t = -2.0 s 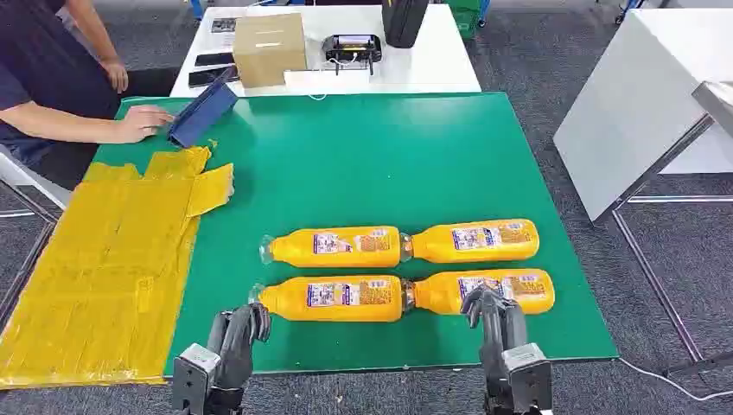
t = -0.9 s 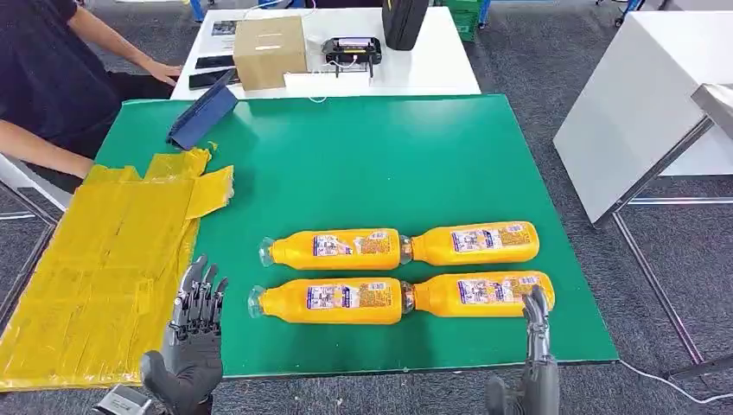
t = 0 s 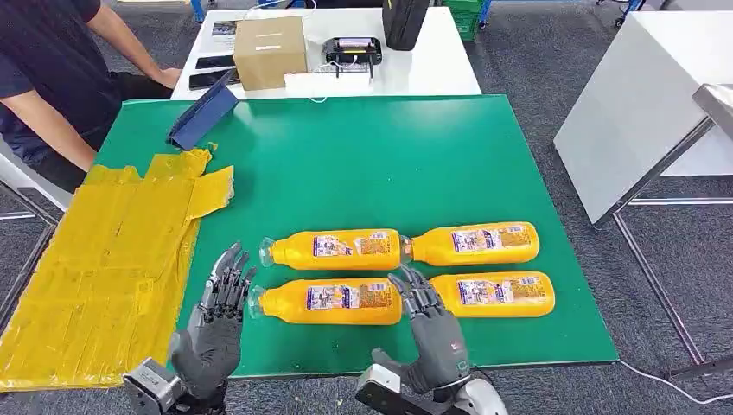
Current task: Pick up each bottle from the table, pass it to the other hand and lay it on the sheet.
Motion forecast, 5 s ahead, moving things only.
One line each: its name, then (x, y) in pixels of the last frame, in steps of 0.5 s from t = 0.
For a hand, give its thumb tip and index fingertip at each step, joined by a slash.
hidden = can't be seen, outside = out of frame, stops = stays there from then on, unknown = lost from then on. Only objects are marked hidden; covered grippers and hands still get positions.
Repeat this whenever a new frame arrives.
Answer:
orange detergent bottle: (330, 300) (330, 300) (330, 300) (330, 300) (330, 300) (325, 302) (328, 301) (362, 278) (356, 277) (338, 282) (320, 287)
orange detergent bottle: (482, 295) (482, 295) (482, 295) (482, 295) (482, 295) (477, 295) (479, 296) (496, 298) stops
left robot hand: (179, 335)/(238, 244) (181, 330)/(243, 243) (186, 329)/(250, 242) (195, 323)/(262, 239) (203, 317)/(270, 238) (210, 304)/(277, 229) (188, 284)/(245, 214) (167, 326)/(136, 245) (190, 337)/(149, 249) (223, 336)/(197, 245) (257, 336)/(244, 240)
right robot hand: (376, 353)/(389, 276) (368, 353)/(374, 279) (370, 343)/(370, 272) (352, 333)/(348, 268) (339, 329)/(326, 272) (327, 327)/(306, 283) (331, 324)/(311, 280) (356, 313)/(380, 267) (351, 317)/(382, 264) (338, 324)/(363, 265) (324, 331)/(345, 266)

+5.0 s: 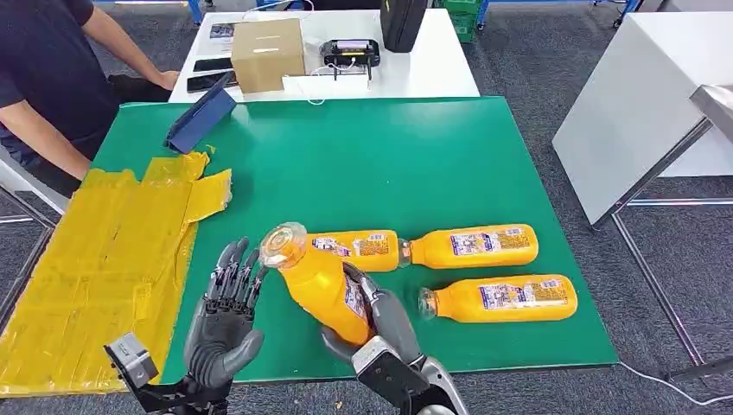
orange detergent bottle: (320, 287) (281, 306) (242, 324) (238, 327) (221, 306) (197, 300) (198, 307) (216, 305) (227, 278) (216, 284) (211, 291)
left robot hand: (257, 336)/(244, 240) (257, 337)/(234, 261) (257, 338)/(225, 283) (253, 338)/(222, 287) (242, 315)/(213, 268) (242, 316)/(229, 270) (246, 329)/(250, 284) (254, 337)/(268, 287) (269, 314)/(276, 255) (241, 311)/(253, 250) (160, 308)/(198, 221)
right robot hand: (324, 331)/(345, 266) (293, 348)/(302, 280) (262, 366)/(259, 293) (260, 367)/(258, 298) (317, 384)/(301, 299) (385, 356)/(382, 279) (415, 321)/(420, 250) (409, 299)/(414, 232) (394, 270)/(402, 211) (383, 262)/(391, 214) (361, 278)/(363, 227)
human hand on the left: outside outside outside outside outside outside outside outside (112, 155)/(114, 165) (137, 213)/(129, 230) (155, 246)/(132, 281)

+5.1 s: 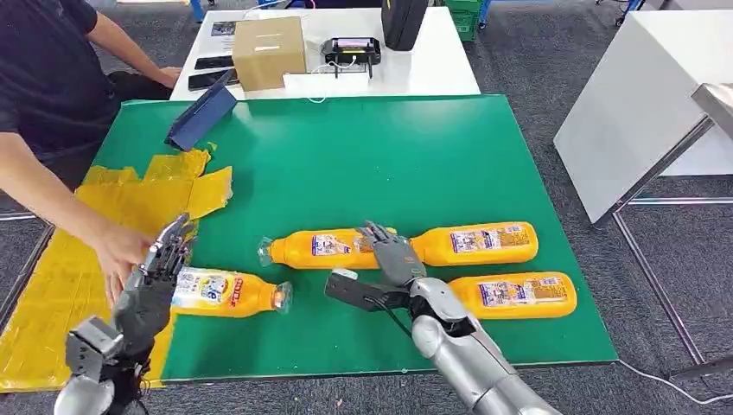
orange detergent bottle: (210, 292) (94, 252) (115, 196) (137, 141) (142, 130) stops
orange detergent bottle: (333, 249) (333, 249) (333, 249) (333, 249) (331, 250) (328, 244) (312, 227) (302, 222) (243, 252) (193, 284) (171, 304)
left robot hand: (143, 307)/(187, 216) (116, 306)/(182, 216) (112, 303)/(180, 211) (107, 300)/(178, 207) (115, 285)/(187, 197) (117, 285)/(186, 199) (95, 304)/(164, 212) (92, 311)/(155, 217) (153, 325)/(176, 219) (202, 338)/(192, 220) (218, 346)/(194, 221)
right robot hand: (356, 281)/(357, 229) (357, 281)/(364, 220) (356, 276)/(361, 220) (355, 271)/(357, 220) (361, 269)/(359, 227) (360, 267)/(357, 226) (350, 266)/(352, 217) (336, 269)/(351, 213) (298, 296)/(308, 229) (269, 319)/(270, 246) (254, 331)/(251, 257)
human hand on the left: (159, 252)/(133, 291) (71, 209)/(54, 253) (105, 187)/(103, 222) (140, 166)/(152, 190) (123, 133)/(117, 150) (101, 131)/(102, 141) outside outside outside outside outside

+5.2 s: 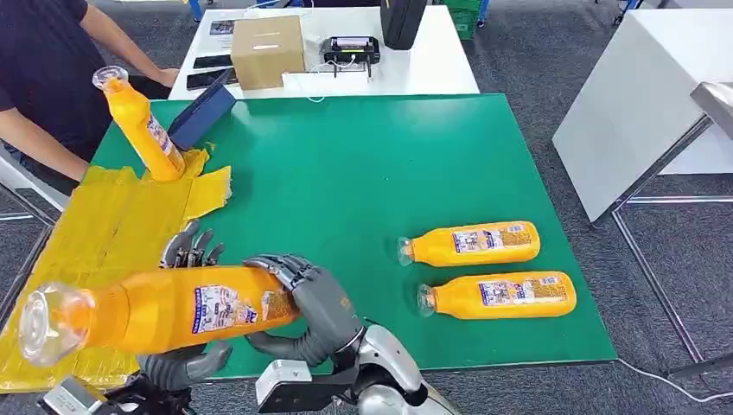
orange detergent bottle: (163, 312) (149, 320) (174, 309) (206, 299) (189, 296) (183, 292) (194, 307) (175, 297) (18, 237) (40, 147) (80, 123)
left robot hand: (225, 349)/(195, 221) (215, 339)/(200, 260) (219, 332)/(206, 262) (220, 325)/(222, 266) (204, 322)/(201, 268) (200, 324)/(184, 266) (200, 322)/(192, 267) (172, 322)/(183, 258) (167, 321)/(192, 251) (158, 311)/(191, 245) (154, 301)/(192, 238)
right robot hand: (247, 336)/(244, 261) (237, 343)/(230, 269) (285, 353)/(299, 267) (389, 366)/(442, 271) (433, 366)/(494, 283) (454, 373)/(502, 289) (499, 387)/(527, 306) (567, 398)/(588, 307) (561, 371)/(588, 289) (534, 353)/(552, 274) (520, 342)/(531, 270)
human hand on the left: outside outside outside outside outside (61, 146)/(65, 156) (117, 230)/(99, 248) (140, 265)/(108, 299) (23, 206)/(3, 248) (49, 160)/(60, 185) (82, 144)/(104, 172)

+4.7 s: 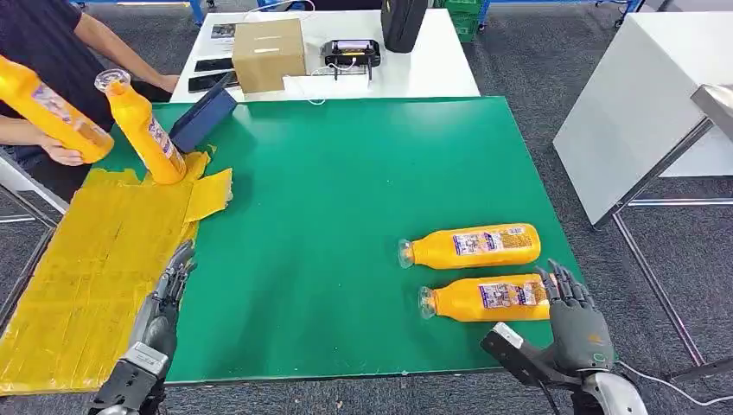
orange detergent bottle: (48, 111) (102, 131) (102, 131) (102, 134) (101, 137) (101, 140) (100, 139) (99, 139) stops
orange detergent bottle: (500, 298) (500, 298) (500, 298) (497, 295) (494, 293) (490, 290) (469, 294) (449, 297) (419, 273) (402, 257) (332, 280)
left robot hand: (155, 307)/(190, 242) (153, 297)/(194, 236) (153, 295)/(194, 234) (160, 289)/(200, 226) (166, 284)/(207, 219) (172, 279)/(213, 211) (162, 286)/(212, 215) (152, 294)/(211, 220) (137, 308)/(196, 227) (207, 327)/(229, 218) (268, 338)/(253, 216)
right robot hand: (523, 345)/(537, 268) (518, 340)/(527, 271) (518, 338)/(528, 273) (515, 331)/(520, 271) (512, 323)/(511, 269) (508, 315)/(503, 267) (489, 322)/(483, 273) (469, 329)/(462, 279) (411, 315)/(447, 264) (390, 302)/(435, 252) (344, 324)/(359, 256)
human hand on the left: (60, 142)/(82, 160) (97, 146)/(119, 180) (94, 163)/(92, 179) outside outside outside outside outside outside outside outside

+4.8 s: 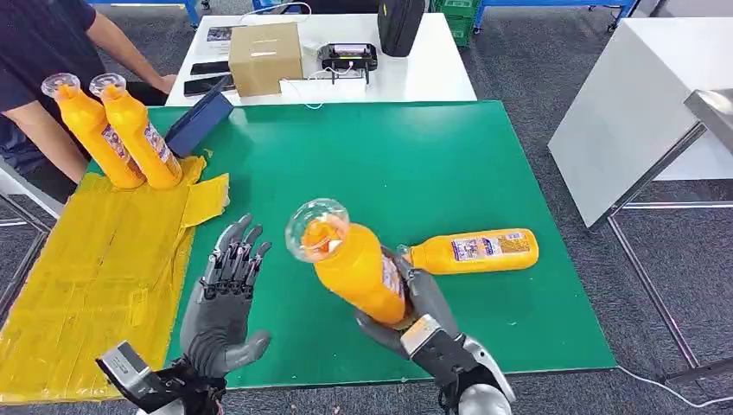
orange detergent bottle: (355, 268) (296, 297) (259, 310) (247, 313) (238, 302) (224, 277) (219, 268) (210, 273) (200, 275) (204, 275) (211, 277)
left robot hand: (263, 337)/(249, 216) (276, 339)/(261, 216) (284, 342)/(272, 221) (286, 345)/(266, 252) (277, 325)/(244, 259) (253, 302)/(238, 246) (242, 299)/(241, 247) (234, 302)/(233, 252) (224, 302)/(226, 250) (226, 301)/(233, 243) (239, 301)/(239, 239)
right robot hand: (357, 314)/(383, 248) (323, 338)/(324, 268) (300, 345)/(288, 274) (292, 343)/(281, 272) (346, 345)/(334, 271) (439, 328)/(434, 257) (479, 312)/(483, 245) (483, 296)/(490, 233) (486, 282)/(495, 221) (489, 283)/(500, 217) (493, 291)/(507, 229)

